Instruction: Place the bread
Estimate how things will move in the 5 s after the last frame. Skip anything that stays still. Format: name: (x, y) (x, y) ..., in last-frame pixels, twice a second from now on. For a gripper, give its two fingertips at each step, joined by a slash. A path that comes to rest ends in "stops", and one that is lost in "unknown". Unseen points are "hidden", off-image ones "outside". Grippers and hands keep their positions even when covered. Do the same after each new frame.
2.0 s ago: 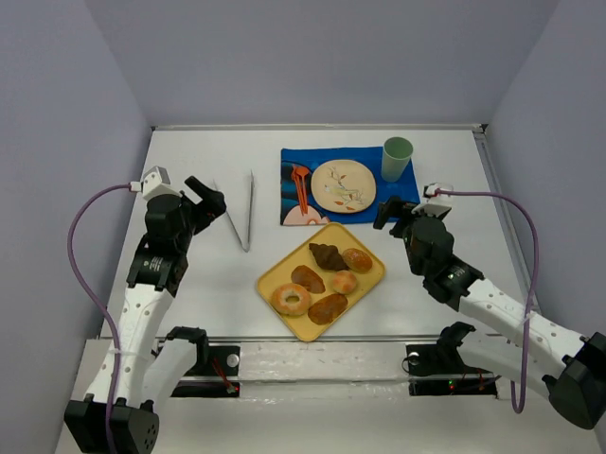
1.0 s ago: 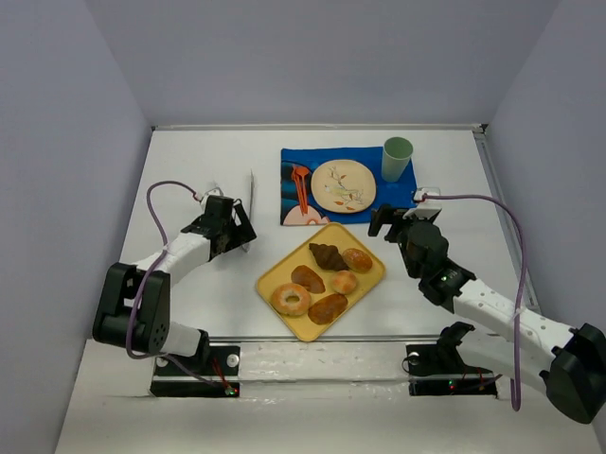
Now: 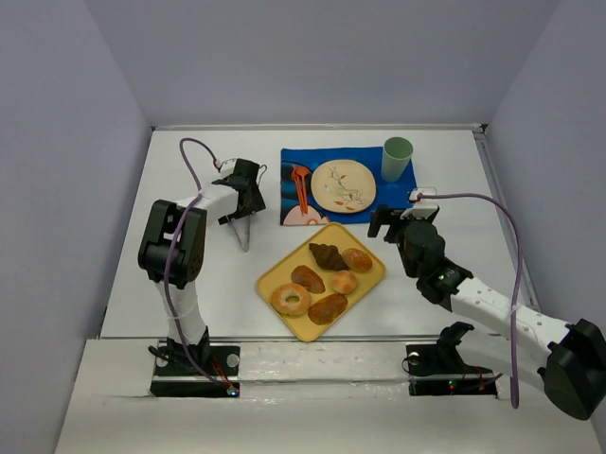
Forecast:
metal tongs: (240, 211) (238, 214) (299, 217) (308, 255) (309, 278) (321, 288) (320, 291) (323, 291) (320, 288) (325, 273) (324, 219)
small round bun: (344, 282) (344, 282) (344, 282) (344, 282) (344, 282) (344, 282) (343, 282) (343, 281) (339, 279) (346, 264) hidden
robot's left gripper: (226, 219)/(252, 210) (237, 220)/(239, 220) (298, 219)/(306, 219) (299, 262)/(314, 264) (294, 285)/(314, 289) (305, 286)/(327, 294) (302, 289)/(324, 299) (306, 290)/(328, 301) (309, 288)/(324, 296) (312, 280)/(326, 287) (320, 226)/(336, 230)
robot's right gripper: (374, 209)/(408, 210) (379, 204)/(413, 206) (378, 207)/(411, 208) (379, 207)/(411, 208) (377, 207)/(410, 208) (376, 208)/(409, 208) (376, 208)/(408, 208) (375, 209)/(408, 209) (376, 208)/(409, 208) (377, 209)/(410, 209) (389, 207)/(421, 210)

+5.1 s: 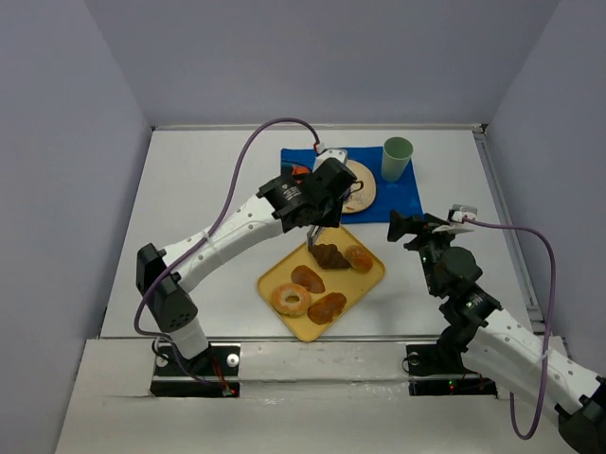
metal tongs: (324, 206) (318, 180) (324, 184) (322, 192) (320, 232) (317, 261) (315, 263) (318, 258) (321, 254) (321, 248) (318, 238)
dark brown croissant: (328, 256) (328, 256) (328, 256) (328, 256) (328, 256) (328, 256) (328, 256) (328, 256) (328, 257) (328, 254) (329, 243)
robot's left gripper: (319, 214)/(335, 217) (312, 186)/(325, 187) (315, 190)/(335, 193) (311, 196)/(332, 199) (304, 240)/(326, 239) (300, 268)/(324, 266) (297, 272)/(321, 269) (301, 268)/(326, 264) (304, 263)/(329, 259) (309, 261)/(328, 259) (305, 250)/(324, 247)
robot's right gripper: (395, 208)/(426, 212) (406, 208)/(436, 216) stops

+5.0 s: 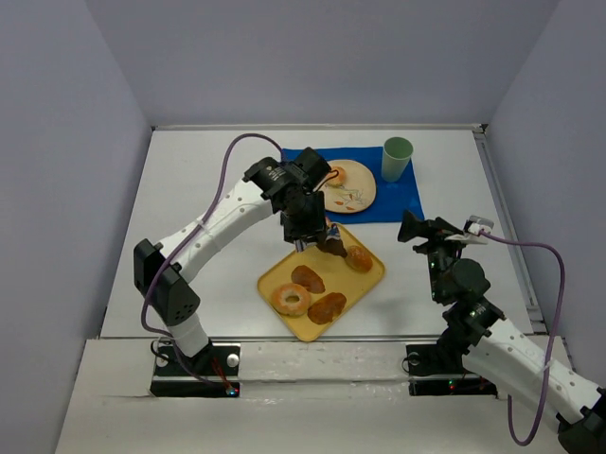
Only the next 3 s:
metal tongs: (318, 237) (323, 198) (329, 192) (333, 190) (314, 187) (269, 192) (241, 207)
dark brown croissant: (329, 242) (336, 194) (339, 191) stops
robot's left gripper: (306, 245)/(325, 242) (317, 208)/(334, 206) (320, 200)/(337, 198) (322, 200)/(344, 196) (305, 189)/(329, 185) (245, 203)/(268, 201) (226, 212)/(256, 208)

